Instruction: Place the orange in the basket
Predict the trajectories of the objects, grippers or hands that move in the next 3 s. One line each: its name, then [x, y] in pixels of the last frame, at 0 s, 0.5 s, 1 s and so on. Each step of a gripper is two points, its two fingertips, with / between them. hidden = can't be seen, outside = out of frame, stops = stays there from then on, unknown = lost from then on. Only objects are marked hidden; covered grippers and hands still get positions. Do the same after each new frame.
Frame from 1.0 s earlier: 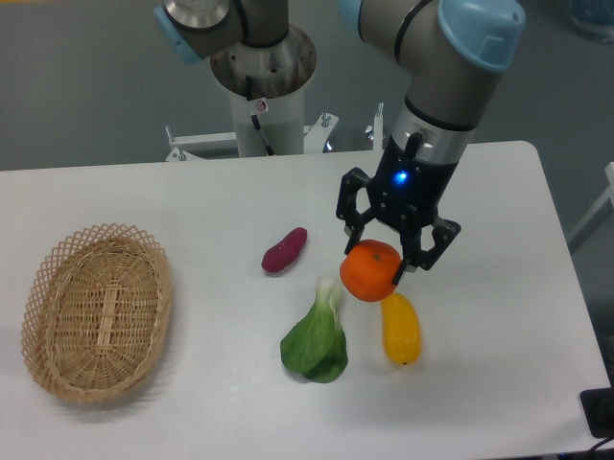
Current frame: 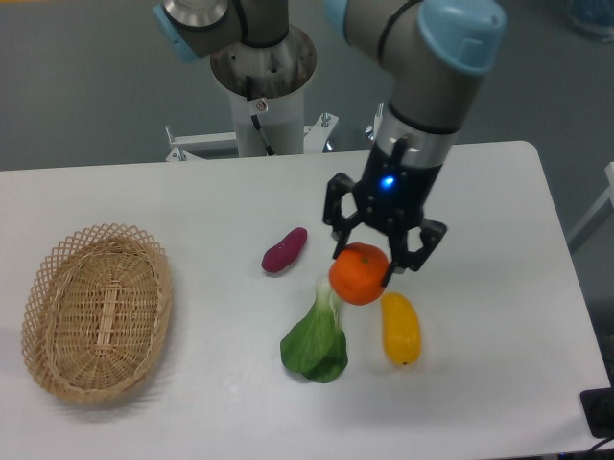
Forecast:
orange: [360, 274] [278, 307] [163, 308] [146, 318] [130, 327] [113, 337] [113, 337]
gripper: [384, 278]/[342, 255] [302, 311]/[262, 294] [188, 310]/[156, 289] [126, 321]/[99, 298] [119, 335]/[93, 311] [123, 338]/[86, 305] [120, 336]/[81, 301]

